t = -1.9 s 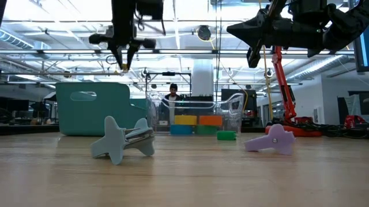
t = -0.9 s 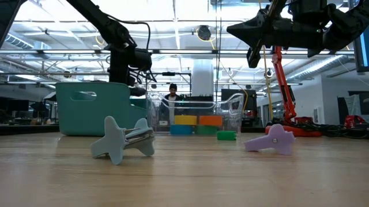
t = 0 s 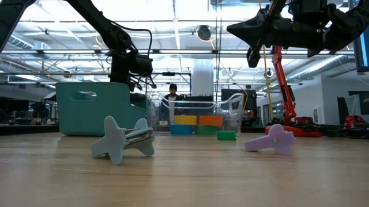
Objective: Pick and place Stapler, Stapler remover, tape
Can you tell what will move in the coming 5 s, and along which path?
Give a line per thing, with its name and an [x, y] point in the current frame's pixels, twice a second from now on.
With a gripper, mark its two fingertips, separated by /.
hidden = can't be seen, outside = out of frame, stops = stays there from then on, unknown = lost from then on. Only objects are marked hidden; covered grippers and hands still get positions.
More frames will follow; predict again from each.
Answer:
robot's left gripper: [113, 116]/[117, 117] [111, 116]/[118, 117] [109, 116]/[120, 118] [115, 97]/[126, 98] [127, 47]/[136, 43] [111, 20]/[118, 13] [97, 13]/[103, 6] [112, 31]/[118, 25] [104, 44]/[110, 38] [97, 34]/[101, 26] [97, 34]/[101, 26]
robot's right gripper: [226, 30]/[226, 30] [226, 30]/[226, 30] [226, 30]/[226, 30] [228, 26]/[228, 26] [242, 37]/[242, 38] [253, 54]/[253, 55] [248, 85]/[244, 90] [237, 111]/[236, 115] [232, 113]/[231, 117] [224, 127]/[225, 130] [229, 138]/[231, 140]

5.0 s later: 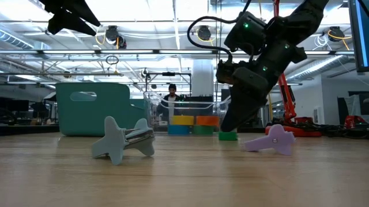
small green stapler: [228, 136] [241, 137] [246, 138] [246, 138] [246, 138] [246, 138] [246, 137] [212, 70] [175, 2] hidden hidden
robot's left gripper: [97, 34]/[101, 26] [97, 34]/[101, 26] [97, 34]/[101, 26] [98, 33]/[102, 24] [100, 30]/[104, 21] [100, 30]/[104, 21] [100, 30]/[104, 21] [99, 29]/[102, 16] [142, 13]/outside [167, 2]/outside outside
robot's right gripper: [229, 138]/[231, 140] [242, 133]/[242, 137] [254, 125]/[251, 127] [256, 128]/[249, 129] [258, 145]/[249, 145] [254, 144]/[248, 144] [251, 144]/[250, 144] [219, 81]/[218, 83] outside/[174, 3] outside outside

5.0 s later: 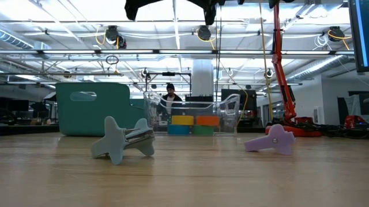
small green stapler: hidden hidden hidden hidden hidden [172, 1] [139, 46] hidden hidden hidden hidden
robot's left gripper: outside outside outside outside outside outside [136, 49]/[138, 47] [107, 93]/[110, 93] [98, 112]/[101, 111] [94, 112]/[95, 112] [91, 118]/[91, 118]
robot's right gripper: outside outside outside outside outside [169, 0]/[170, 10] [176, 22]/[178, 33] [176, 24]/[179, 35] stops

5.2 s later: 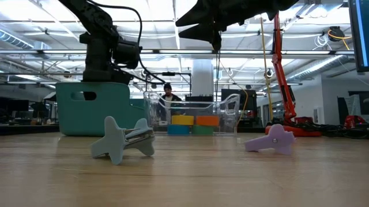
purple staple remover: [272, 141] [272, 141] [272, 141] [272, 141] [272, 141] [272, 141] [272, 141] [273, 141] [276, 141] [282, 141] [285, 94]
robot's left gripper: [91, 118]/[91, 118] [93, 119]/[94, 117] [103, 92]/[105, 89] [128, 25]/[130, 15] [122, 15]/[122, 1] [109, 11]/outside [104, 8]/outside stops
robot's right gripper: [176, 26]/[179, 36] [176, 26]/[179, 36] [176, 22]/[177, 33] [210, 13]/[205, 30] [282, 48]/[271, 64] [289, 92]/[276, 104] [279, 120]/[267, 126] [276, 132]/[265, 138] [274, 135]/[269, 137] [277, 137]/[277, 138] [262, 116]/[262, 116]

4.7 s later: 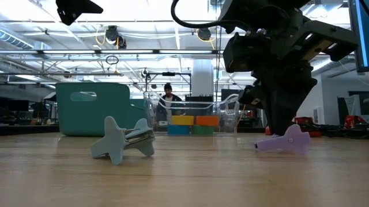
purple staple remover: [285, 140] [285, 63] hidden hidden hidden hidden hidden hidden hidden hidden hidden
robot's left gripper: [103, 10]/outside [103, 10]/outside [103, 10]/outside [103, 10]/outside [103, 10]/outside [103, 10]/outside [103, 4]/outside [104, 26]/outside [128, 30]/[126, 1] [135, 47]/[133, 18] [147, 103]/[139, 90]
robot's right gripper: [276, 137]/[276, 138] [264, 76]/[264, 76] outside outside outside outside outside [285, 29]/[285, 31] [323, 12]/[323, 12] [328, 7]/[328, 7] [328, 12]/[328, 13]

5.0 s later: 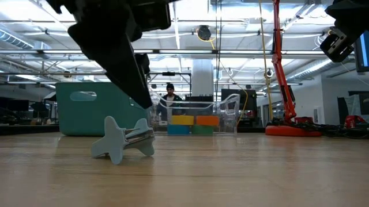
grey-blue staple remover: [123, 140] [123, 140] [99, 141] [74, 141] [60, 141] stops
robot's left gripper: [147, 103]/[139, 90] [148, 121]/[137, 112] [148, 125]/[136, 115] [149, 139]/[141, 133] [147, 122]/[144, 116] [92, 104]/[89, 96] [88, 108]/[86, 101] [86, 108]/[84, 101] [92, 111]/[92, 99] [77, 123]/[74, 113] [74, 144]/[69, 137]

